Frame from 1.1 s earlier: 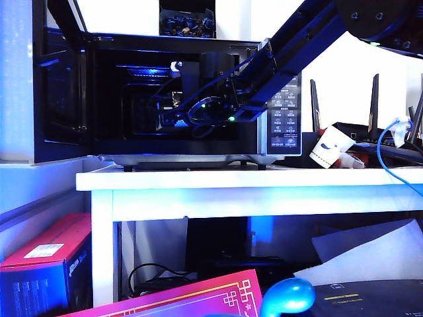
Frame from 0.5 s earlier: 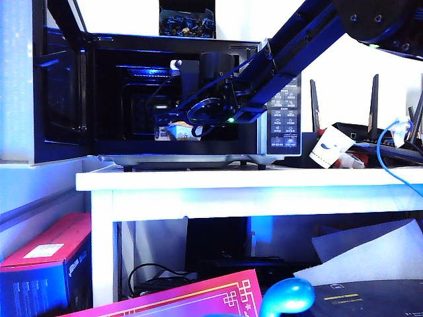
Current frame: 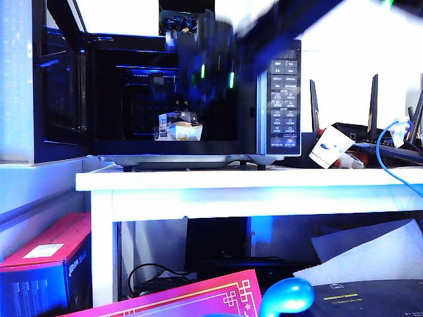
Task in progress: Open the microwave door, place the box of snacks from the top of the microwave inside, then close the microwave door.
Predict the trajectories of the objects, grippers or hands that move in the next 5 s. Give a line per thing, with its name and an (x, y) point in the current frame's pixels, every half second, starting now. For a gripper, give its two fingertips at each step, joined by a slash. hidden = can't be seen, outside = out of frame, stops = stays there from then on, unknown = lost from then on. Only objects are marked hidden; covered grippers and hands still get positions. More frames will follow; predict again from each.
black microwave door: (53, 82) (53, 82) (53, 82) (53, 82) (53, 82) (53, 82) (53, 82) (54, 82) (57, 82) (104, 83) (157, 85)
robot's left gripper: outside outside outside outside outside outside outside outside outside (93, 11)/(93, 11) (139, 25)/(139, 25)
robot's right gripper: (155, 93)/(188, 93) (169, 85)/(195, 88) (175, 102)/(194, 105) (167, 129)/(186, 132) (163, 128)/(181, 131) (164, 128)/(182, 130) (185, 67)/(191, 69) outside outside stops

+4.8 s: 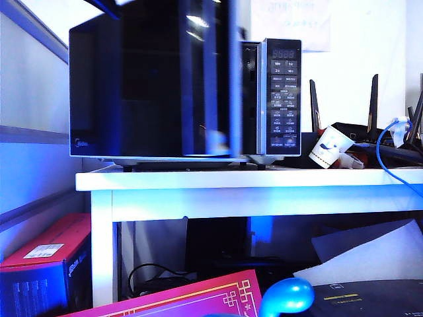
black microwave door: (153, 83) (166, 89) (172, 90) (171, 90) (171, 91) stops
robot's left gripper: (125, 22)/(125, 22) (164, 33)/(164, 33) (202, 37)/(202, 37) (221, 47)/(221, 47) (209, 42)/(209, 42) (200, 56)/(200, 56) outside outside outside outside outside
robot's right gripper: outside outside outside outside outside outside outside outside outside (422, 1)/outside outside

